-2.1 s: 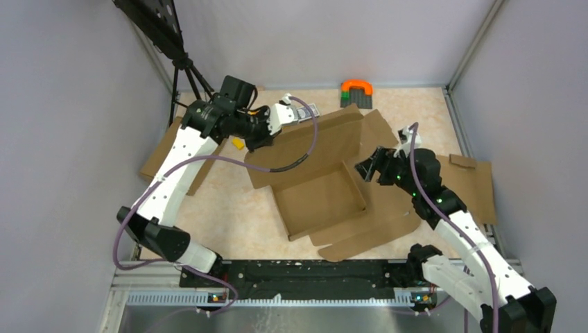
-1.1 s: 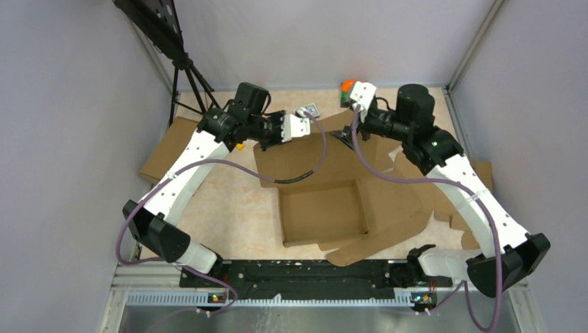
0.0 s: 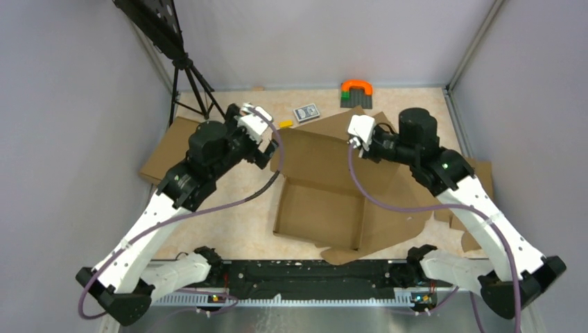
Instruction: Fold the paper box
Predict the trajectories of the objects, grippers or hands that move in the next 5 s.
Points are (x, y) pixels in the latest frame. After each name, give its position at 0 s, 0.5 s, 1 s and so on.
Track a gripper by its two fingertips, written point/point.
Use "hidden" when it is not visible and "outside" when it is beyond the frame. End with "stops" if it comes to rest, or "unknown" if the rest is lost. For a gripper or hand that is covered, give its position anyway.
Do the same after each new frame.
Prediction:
yellow rectangular block: hidden (238, 143) (238, 143) (242, 148) (252, 159) (262, 171) (281, 188) (306, 210) (312, 215) stops
robot's left gripper: (251, 120)/(276, 142) (227, 142)/(250, 133) (230, 140)/(245, 128) (235, 150)/(245, 141) (237, 151)/(241, 148) (244, 157)/(248, 153) (286, 207)/(308, 201) (263, 175)/(284, 173) (262, 148)/(283, 150) (277, 133)/(290, 138) (284, 139)/(286, 139)
robot's right gripper: (349, 140)/(349, 140) (358, 148)/(358, 148) (358, 148)/(358, 148) (359, 148)/(359, 148) (358, 147)/(358, 147) (348, 140)/(348, 140) (347, 135)/(347, 135) (343, 133)/(343, 133) (340, 134)/(340, 134) (339, 133)/(339, 133) (338, 129)/(338, 129)

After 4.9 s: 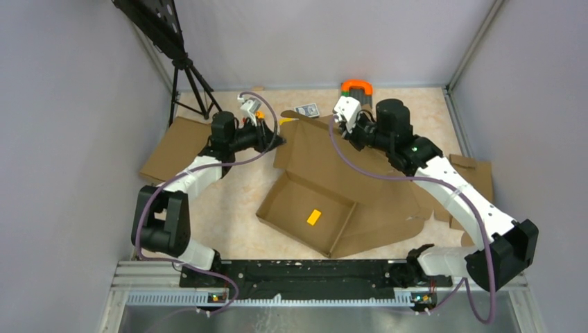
open brown cardboard box: (323, 182) (323, 181) (323, 177) (323, 177) (323, 177) (323, 177) (323, 175) (323, 156) (328, 151) (333, 163) (336, 175)
yellow rectangular block: (314, 217) (315, 216) (324, 221) (324, 221) (325, 221) (326, 221) (326, 219) (324, 201) (332, 195) (336, 204) (341, 211)
robot's left gripper: (284, 139)/(286, 140) (282, 139)/(282, 139) (279, 146)/(279, 146) (280, 145)/(280, 145) (280, 146)/(280, 146) (281, 145)/(281, 145) (282, 145)/(282, 145) (280, 125)/(280, 125) (285, 135)/(285, 135) (289, 141)/(289, 141) (292, 154)/(292, 154)
robot's right gripper: (338, 130)/(338, 130) (335, 126)/(335, 126) (347, 127)/(370, 114) (373, 156)/(396, 157) (370, 158)/(390, 162) (371, 158)/(373, 159) (368, 161)/(369, 161) (367, 138)/(367, 138) (369, 139)/(369, 139) (376, 146)/(376, 146) (378, 155)/(379, 155)

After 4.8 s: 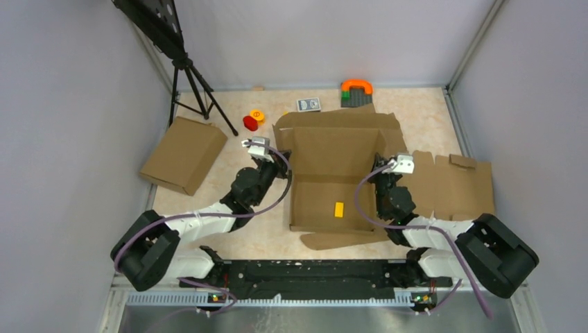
open brown cardboard box: (334, 171) (339, 180) (339, 181) (339, 181) (340, 182) (341, 184) (343, 189) stops
robot's left gripper: (290, 150)/(290, 150) (291, 157)/(291, 157) (292, 160)/(292, 160) (294, 161)/(294, 161) (296, 162)/(296, 162) (297, 163)/(297, 163) (290, 172)/(301, 177) (273, 165)/(273, 165) (292, 154)/(292, 154) (302, 166)/(302, 166) (304, 164)/(304, 164)
robot's right gripper: (378, 152)/(378, 152) (375, 154)/(381, 155) (373, 150)/(396, 153) (371, 134)/(397, 124) (335, 145)/(349, 124) (334, 144)/(338, 133) (340, 146)/(340, 146) (338, 148)/(338, 148) (336, 149)/(336, 149) (334, 150)/(334, 150) (333, 145)/(333, 145)

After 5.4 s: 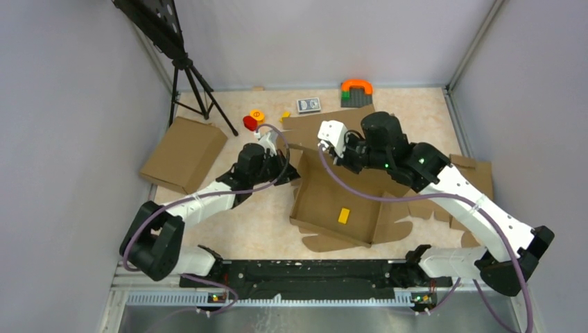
open brown cardboard box: (345, 194) (344, 200) (344, 200) (344, 200) (344, 200) (343, 195) (343, 187) (343, 187) (342, 186) (342, 181) (342, 179)
yellow rectangular block: (344, 215) (344, 215) (344, 215) (344, 215) (344, 215) (347, 208) (347, 196) (347, 196) (347, 195) stops
robot's left gripper: (302, 174)/(302, 174) (284, 184)/(286, 184) (266, 171)/(282, 179) (277, 143)/(293, 159) (303, 152)/(306, 168) (305, 160)/(305, 160) (305, 158)/(305, 158) (305, 158)/(305, 158) (305, 158)/(305, 158) (305, 153)/(305, 153) (308, 148)/(308, 148)
robot's right gripper: (332, 156)/(332, 156) (332, 163)/(332, 163) (331, 164)/(331, 164) (331, 166)/(331, 166) (331, 166)/(331, 166) (329, 175)/(337, 152) (385, 151)/(415, 141) (431, 143)/(433, 144) (410, 142)/(410, 142) (394, 155)/(394, 155) (385, 151)/(385, 151)

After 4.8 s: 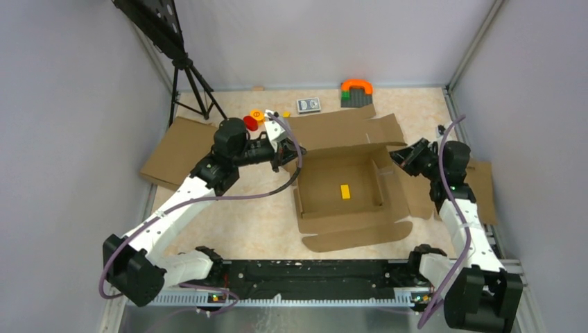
robot's left gripper: (307, 151)/(307, 151) (307, 147)/(307, 147) (307, 148)/(307, 148) (307, 149)/(307, 149) (306, 149)/(306, 149) (305, 147)/(305, 147) (297, 137)/(307, 149) (263, 151)/(279, 162) (280, 173)/(297, 181) (292, 170)/(294, 171) (294, 165)/(294, 165)
robot's right gripper: (388, 153)/(388, 153) (389, 149)/(391, 151) (399, 154)/(412, 161) (395, 155)/(413, 156) (385, 146)/(402, 137) (381, 144)/(384, 142) (383, 143)/(384, 143) (383, 144)/(384, 144) (383, 146)/(384, 145) (383, 147)/(385, 145) (378, 154)/(385, 151)

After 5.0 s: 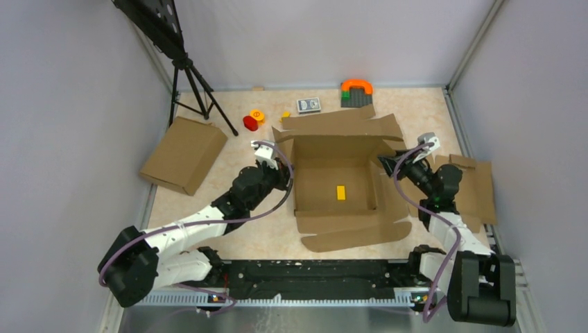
open brown cardboard box: (337, 173) (337, 171) (324, 168) (325, 168) (325, 168) (325, 168) (327, 169) (330, 169) (331, 149) (334, 132) (334, 136)
yellow rectangular block: (341, 192) (341, 192) (329, 211) (332, 212) (332, 212) (332, 212) (334, 211) (337, 209) (338, 188) (338, 171) (338, 172)
robot's left gripper: (294, 166)/(294, 166) (294, 166)/(294, 166) (296, 165)/(296, 165) (264, 155)/(280, 157) (263, 154)/(277, 155) (276, 153)/(277, 153) (283, 156)/(283, 156) (283, 158)/(283, 158) (285, 139)/(285, 139) (291, 122)/(291, 122) (292, 128)/(292, 128)
robot's right gripper: (379, 154)/(385, 150) (376, 155)/(379, 153) (370, 152)/(370, 152) (372, 153)/(372, 153) (372, 153)/(372, 153) (372, 153)/(372, 153) (371, 150)/(371, 150) (373, 150)/(373, 150) (374, 132)/(374, 132) (372, 116)/(372, 116) (370, 128)/(371, 128)

